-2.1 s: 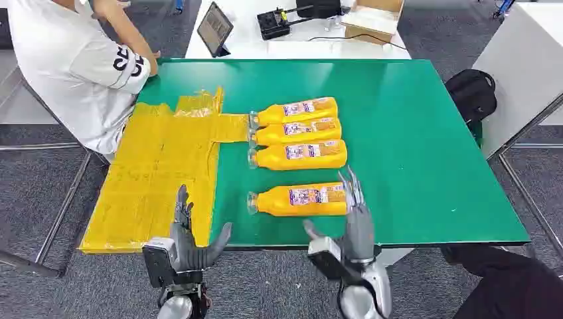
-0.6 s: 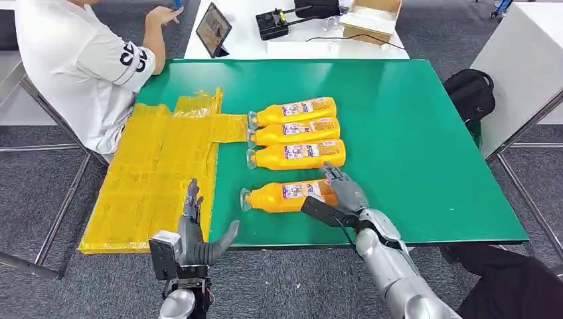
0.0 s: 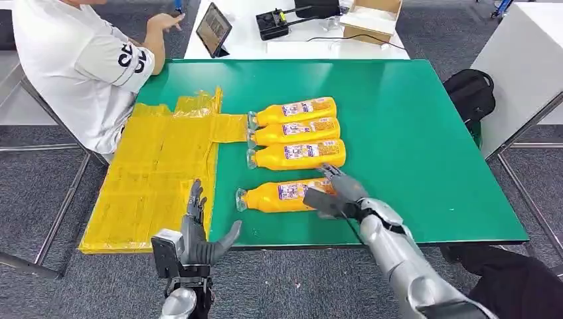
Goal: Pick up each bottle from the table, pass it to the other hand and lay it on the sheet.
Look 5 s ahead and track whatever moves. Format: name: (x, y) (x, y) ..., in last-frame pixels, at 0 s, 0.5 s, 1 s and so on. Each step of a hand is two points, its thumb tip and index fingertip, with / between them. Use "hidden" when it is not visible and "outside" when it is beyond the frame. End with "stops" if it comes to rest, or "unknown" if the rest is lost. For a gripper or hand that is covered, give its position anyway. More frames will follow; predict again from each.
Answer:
orange bottle: (291, 196) (311, 188) (308, 187) (284, 188) (269, 193) (258, 201) (247, 208) (248, 208) (240, 210) (233, 213) (229, 218)
orange bottle: (300, 155) (300, 155) (300, 155) (300, 155) (306, 167) (314, 181) (321, 196) stops
left robot hand: (239, 221)/(198, 180) (244, 218)/(206, 178) (245, 219)/(208, 179) (243, 219)/(206, 180) (246, 222)/(213, 178) (250, 226)/(223, 175) (253, 230)/(232, 172) (254, 230)/(232, 174) (255, 229)/(232, 173) (254, 229)/(231, 174) (251, 232)/(225, 181)
right robot hand: (320, 213)/(319, 167) (347, 206)/(336, 171) (341, 208)/(338, 172) (316, 217)/(318, 178) (301, 227)/(306, 185) (288, 236)/(298, 192) (276, 246)/(289, 200) (274, 246)/(289, 202) (268, 249)/(281, 204) (259, 254)/(271, 208) (244, 260)/(259, 217)
right hand of person in white shirt: (172, 17)/(185, 16) (173, 24)/(186, 23) (183, 11)/(195, 14) (158, 5)/(168, 12) (190, 55)/(200, 65) (238, 118)/(249, 131) (287, 182)/(298, 197) (284, 141)/(292, 147) outside outside outside

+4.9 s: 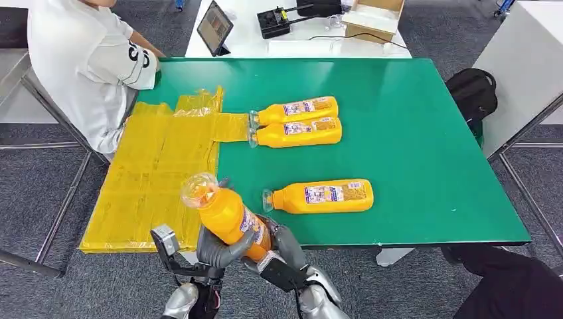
orange bottle: (229, 218) (228, 218) (227, 216) (227, 214) (208, 199) (180, 179) (148, 157) (152, 171) (153, 181) stops
left robot hand: (252, 233)/(226, 181) (249, 231)/(223, 183) (252, 228)/(221, 186) (255, 226)/(220, 188) (237, 208)/(191, 190) (207, 188)/(164, 173) (167, 172)/(153, 130) (170, 184)/(160, 147) (171, 192)/(163, 158) (174, 192)/(164, 157) (180, 185)/(165, 150)
right robot hand: (245, 260)/(259, 216) (241, 262)/(259, 219) (239, 267)/(258, 216) (238, 272)/(257, 212) (263, 253)/(272, 195) (286, 234)/(290, 175) (297, 225)/(307, 157) (292, 223)/(297, 155) (288, 222)/(292, 155) (285, 222)/(286, 156) (281, 222)/(280, 158)
hand of person in black trousers: outside outside outside outside outside outside (495, 286)/(471, 273) (481, 291)/(456, 279) (485, 290)/(453, 278) (498, 287)/(460, 275) (516, 285)/(474, 270)

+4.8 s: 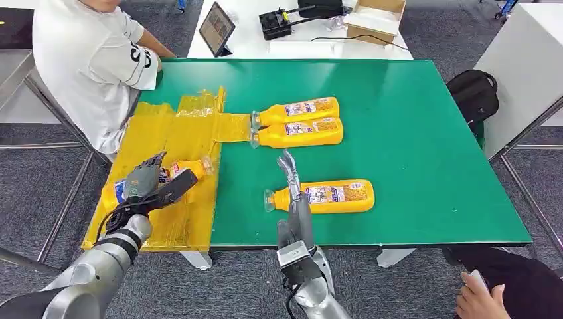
orange bottle: (155, 182) (157, 182) (157, 182) (157, 182) (157, 182) (157, 182) (162, 157) (170, 127) (177, 97) stops
left robot hand: (179, 189)/(165, 152) (183, 179)/(165, 148) (181, 169)/(165, 139) (179, 159)/(164, 130) (179, 159)/(164, 130) (179, 159)/(164, 130) (176, 163)/(146, 135) (172, 166)/(123, 141) (169, 170)/(100, 146) (173, 172)/(106, 147) (178, 174)/(113, 147)
right robot hand: (281, 222)/(281, 158) (280, 222)/(279, 159) (278, 223)/(278, 161) (277, 223)/(276, 163) (279, 222)/(278, 163) (277, 222)/(277, 163) (288, 219)/(289, 164) (301, 215)/(304, 166) (315, 211)/(318, 167) (322, 209)/(325, 162) (334, 209)/(335, 161)
right hand of person in white shirt: outside outside outside (124, 178)/(112, 194) (130, 176)/(123, 192) (134, 175)/(129, 192) (138, 148)/(137, 164) (142, 113)/(146, 130) (146, 78)/(156, 95) (140, 58)/(145, 66) (144, 63)/(147, 71)
hand of person in black trousers: (502, 286)/(463, 274) (536, 284)/(492, 264) outside outside outside outside outside outside outside outside outside

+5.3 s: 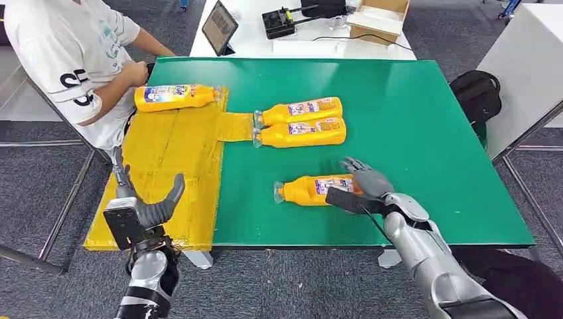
orange bottle: (330, 190) (330, 185) (318, 188) (303, 190) (335, 143) (353, 148) (298, 173) (278, 186) (248, 203) (235, 214) (233, 215)
orange bottle: (298, 132) (298, 132) (298, 132) (298, 132) (299, 133) (304, 147) (315, 196) stops
left robot hand: (180, 175)/(117, 147) (185, 173)/(123, 145) (193, 174)/(135, 145) (194, 175)/(136, 145) (214, 185)/(167, 150) (235, 201)/(204, 153) (254, 222)/(233, 154) (257, 224)/(233, 156) (263, 228)/(242, 162) (266, 234)/(248, 176) (263, 231)/(245, 180)
right robot hand: (343, 209)/(343, 161) (358, 207)/(360, 168) (347, 211)/(349, 177) (333, 214)/(334, 180) (346, 187)/(375, 149) (352, 194)/(393, 159) (309, 219)/(339, 178) (292, 229)/(318, 187) (268, 245)/(285, 199) (257, 255)/(267, 207) (253, 256)/(264, 207)
right hand of person in white shirt: (143, 63)/(147, 71) (92, 2)/(104, 0) (91, 3)/(102, 0) (111, 10)/(119, 7) (145, 42)/(153, 41) (266, 141)/(274, 150) (268, 168)/(273, 177) (217, 87)/(229, 92) (126, 45)/(134, 44) (145, 62)/(152, 57) outside

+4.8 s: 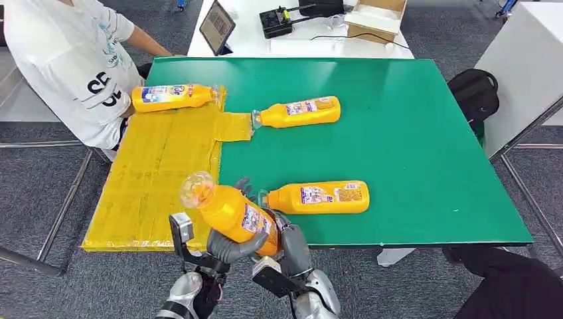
orange bottle: (234, 215) (231, 214) (228, 209) (194, 166) (187, 156) (156, 171) (157, 181) stops
left robot hand: (265, 234)/(246, 179) (261, 228)/(243, 182) (259, 222)/(238, 184) (224, 176)/(171, 171) (208, 168)/(163, 145) (172, 184)/(157, 150) (172, 194)/(161, 161) (174, 196)/(161, 161) (179, 189)/(161, 153) (179, 189)/(162, 153) (170, 165)/(153, 145)
right robot hand: (255, 256)/(266, 209) (249, 255)/(261, 204) (240, 256)/(260, 199) (253, 238)/(264, 179) (291, 225)/(302, 160) (313, 230)/(336, 151) (313, 229)/(335, 152) (309, 228)/(326, 154) (302, 224)/(312, 156) (300, 222)/(309, 156) (272, 220)/(291, 160)
right hand of person in white shirt: outside outside outside outside outside outside outside outside outside (128, 68)/(137, 75) (107, 109)/(114, 117)
hand of person in black trousers: outside outside outside (554, 300)/(528, 292) (498, 288)/(472, 276) (485, 286)/(459, 275) (486, 285)/(454, 274) (490, 284)/(454, 274) (516, 282)/(474, 269) (555, 278)/(523, 264) outside

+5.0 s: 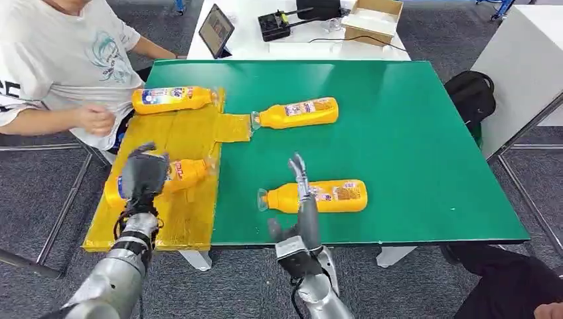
orange bottle: (158, 179) (166, 167) (168, 125) (168, 115) stops
orange bottle: (317, 197) (317, 197) (318, 195) (318, 190) (319, 185) (320, 180) (321, 173) (326, 159) (331, 144) (350, 137) (339, 150)
orange bottle: (297, 112) (297, 112) (297, 112) (297, 112) (297, 112) (297, 112) (298, 116) (303, 135) (307, 154) (314, 191) (314, 190)
left robot hand: (170, 165)/(153, 145) (143, 157)/(75, 140) (152, 164)/(72, 141) (173, 167)/(101, 140) (185, 167)/(118, 139) (194, 167)/(130, 138) (203, 169)/(143, 138) (209, 174)/(153, 143) (216, 180)/(164, 147) (229, 189)/(184, 152) (251, 209)/(223, 157)
right robot hand: (272, 220)/(291, 160) (296, 217)/(306, 162) (313, 213)/(323, 164) (323, 207)/(329, 161) (332, 205)/(337, 162) (342, 203)/(346, 165) (349, 200)/(354, 165) (346, 193)/(362, 158) (344, 186)/(369, 150) (354, 181)/(390, 148) (346, 192)/(378, 157)
right hand of person in white shirt: (107, 109)/(114, 117) (132, 139)/(126, 152) (130, 111)/(131, 123) (121, 56)/(128, 61) outside outside outside outside (291, 159)/(288, 175) (291, 187)/(286, 204) (249, 69)/(258, 83)

